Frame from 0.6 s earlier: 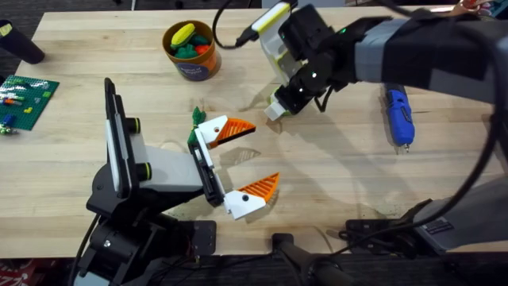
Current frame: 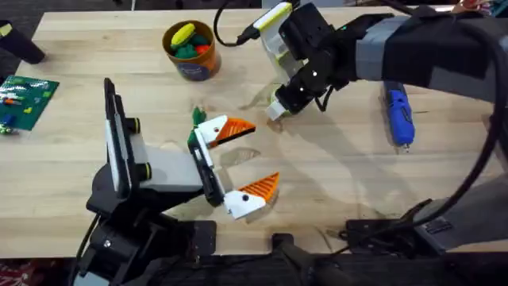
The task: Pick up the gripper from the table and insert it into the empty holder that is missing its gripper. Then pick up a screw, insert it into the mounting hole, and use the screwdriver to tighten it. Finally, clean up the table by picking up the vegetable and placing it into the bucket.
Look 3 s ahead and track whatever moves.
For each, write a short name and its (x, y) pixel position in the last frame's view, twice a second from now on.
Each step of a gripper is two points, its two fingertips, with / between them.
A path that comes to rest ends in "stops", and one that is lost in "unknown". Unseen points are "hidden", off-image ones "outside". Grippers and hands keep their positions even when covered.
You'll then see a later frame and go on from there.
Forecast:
right gripper: (270, 116)/(283, 94) (264, 106)/(279, 87) (261, 102)/(277, 86) (260, 104)/(276, 87) (269, 98)/(275, 92) stops

